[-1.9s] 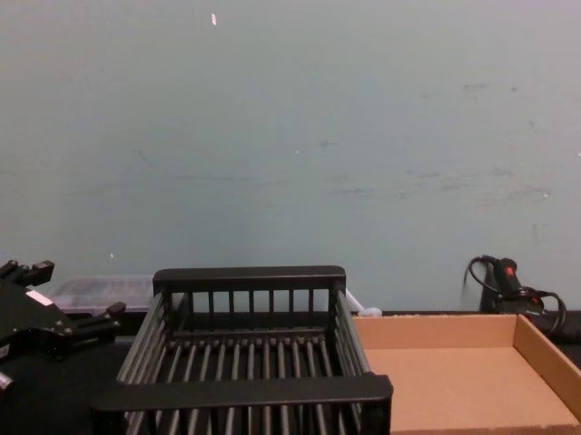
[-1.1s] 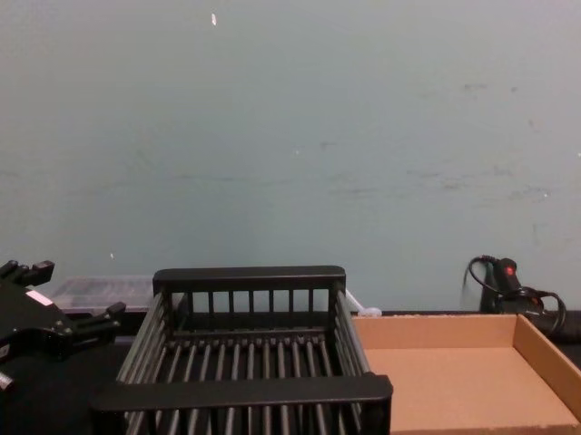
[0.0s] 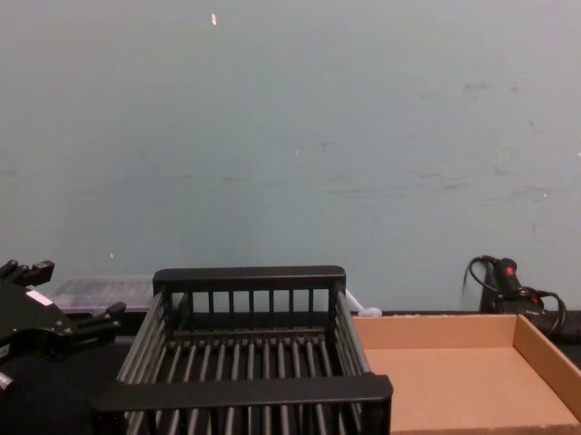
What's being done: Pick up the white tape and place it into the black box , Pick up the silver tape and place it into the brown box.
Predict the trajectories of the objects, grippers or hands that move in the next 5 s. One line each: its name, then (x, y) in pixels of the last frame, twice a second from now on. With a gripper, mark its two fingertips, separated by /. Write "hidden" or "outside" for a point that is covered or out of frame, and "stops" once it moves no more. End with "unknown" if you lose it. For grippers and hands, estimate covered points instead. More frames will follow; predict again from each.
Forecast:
white tape roll: hidden hidden hidden hidden hidden (556, 424) (520, 381) (472, 334) (407, 319) (341, 304) (310, 303)
right gripper: outside outside outside outside outside (575, 407)/(579, 400) (538, 357)/(545, 350) (489, 304)/(497, 297) (425, 289)/(433, 283) (361, 275)/(369, 268) (332, 275)/(339, 269)

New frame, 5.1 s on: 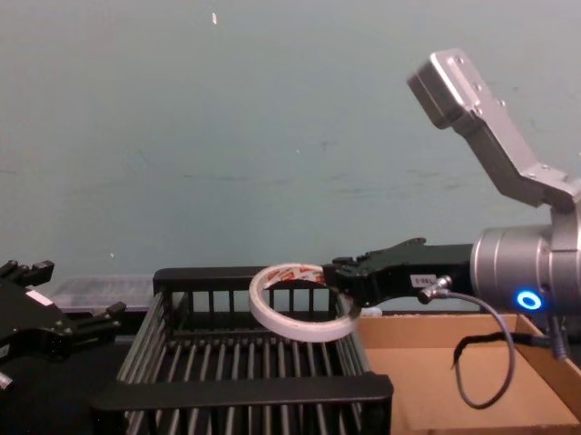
white tape roll: (304, 303) (294, 354) (292, 390) (297, 395) stops
right gripper: (326, 275)/(333, 269) (321, 276)/(335, 266) (312, 280)/(341, 261) (303, 285)/(350, 256) (307, 283)/(364, 250) (339, 296)/(397, 261) (382, 355)/(438, 312) (391, 433)/(450, 395) (413, 433)/(473, 433) outside outside

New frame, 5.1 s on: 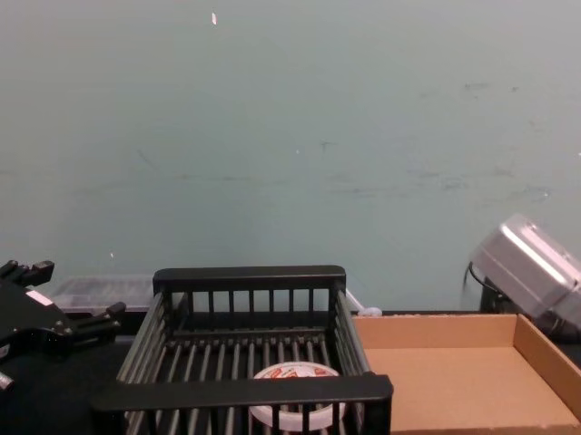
silver tape roll: hidden hidden hidden hidden hidden hidden hidden hidden (443, 433) (486, 383) (491, 354)
right gripper: outside outside outside outside outside outside outside outside (442, 431)/(457, 419) (487, 362)/(499, 353) (494, 335)/(507, 329)

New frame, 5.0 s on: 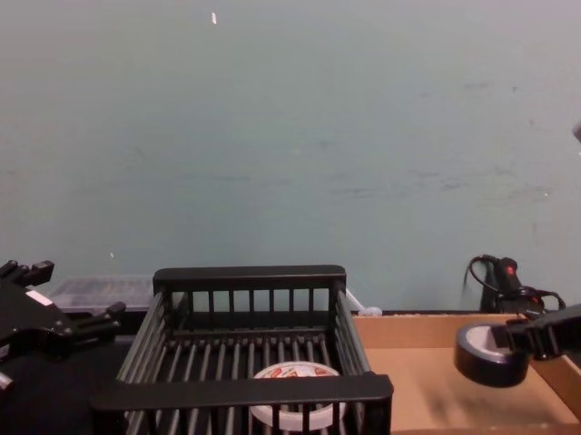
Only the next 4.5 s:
silver tape roll: (491, 354) (491, 391) (491, 405) stops
right gripper: (494, 335)/(507, 329) (490, 337)/(510, 328) (490, 332)/(526, 315) (494, 321)/(550, 295) (530, 314)/(579, 288) (544, 352)/(579, 322) stops

